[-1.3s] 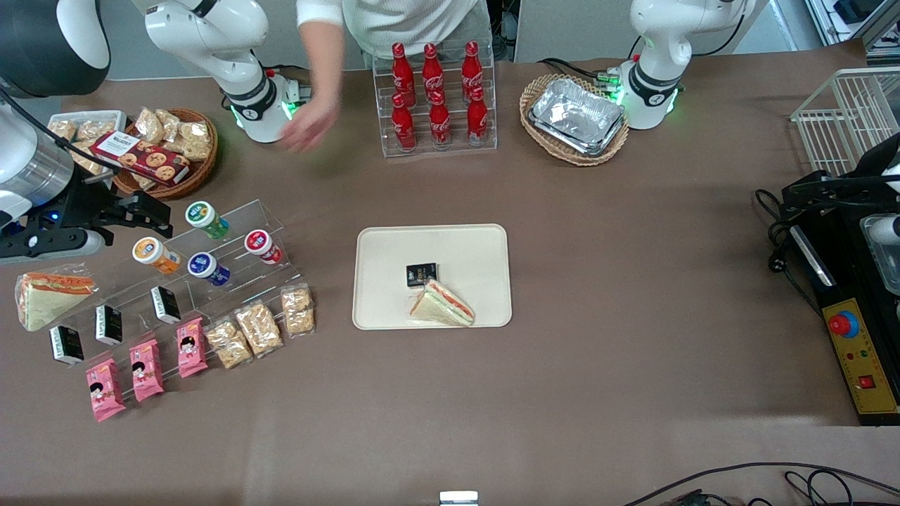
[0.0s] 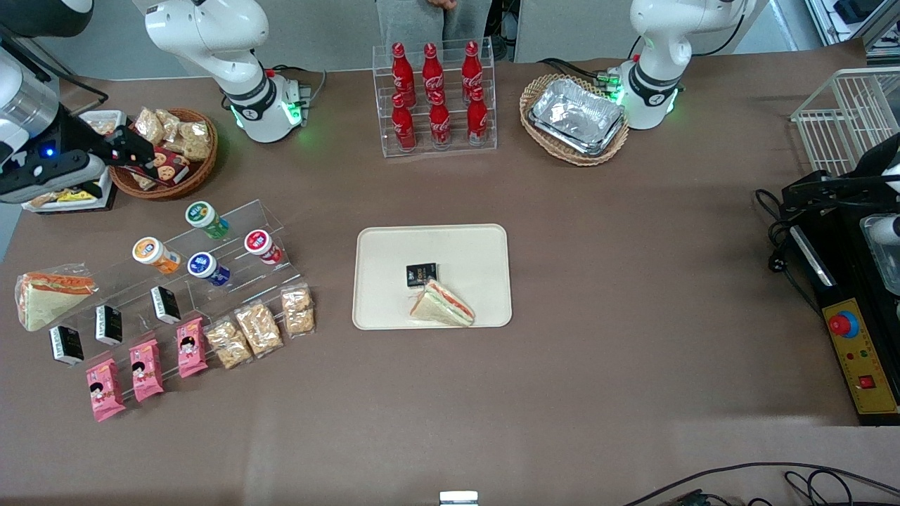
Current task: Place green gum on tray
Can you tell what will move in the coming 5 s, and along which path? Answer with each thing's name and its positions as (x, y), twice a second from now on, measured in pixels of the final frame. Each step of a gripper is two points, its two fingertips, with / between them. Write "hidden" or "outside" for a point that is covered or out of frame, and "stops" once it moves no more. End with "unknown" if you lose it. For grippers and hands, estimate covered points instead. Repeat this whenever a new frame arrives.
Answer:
green gum bottle: (207, 219) (207, 219) (207, 219) (207, 219) (207, 219) (203, 217) (196, 215) (189, 207) (175, 182) (237, 174) (325, 203)
black robot gripper: (155, 164)/(156, 146) (183, 174)/(184, 159) (204, 194)/(208, 179) (207, 202)/(216, 188) (210, 210)/(223, 197) (205, 212)/(220, 199) (196, 209)/(211, 196) (186, 202)/(200, 188) (172, 175)/(187, 159) (235, 169)/(252, 153) (324, 204)/(340, 189)

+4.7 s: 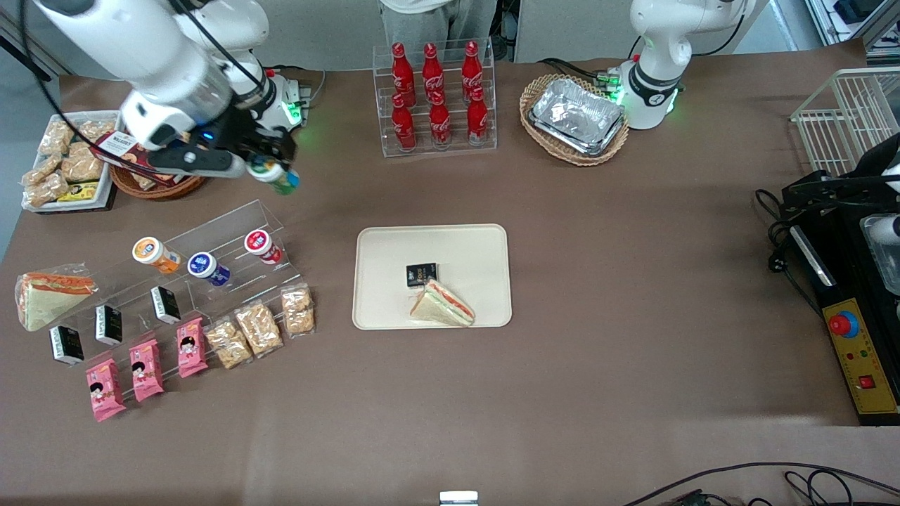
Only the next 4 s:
green gum bottle: (276, 174) (352, 219) (375, 243) stops
black robot gripper: (274, 170)/(291, 156) (352, 222)/(367, 208) (374, 247)/(390, 235) (376, 253)/(394, 241) (375, 257)/(399, 243) (374, 255)/(398, 242) (370, 227)/(394, 209) (300, 205)/(311, 187) (208, 214)/(210, 195)

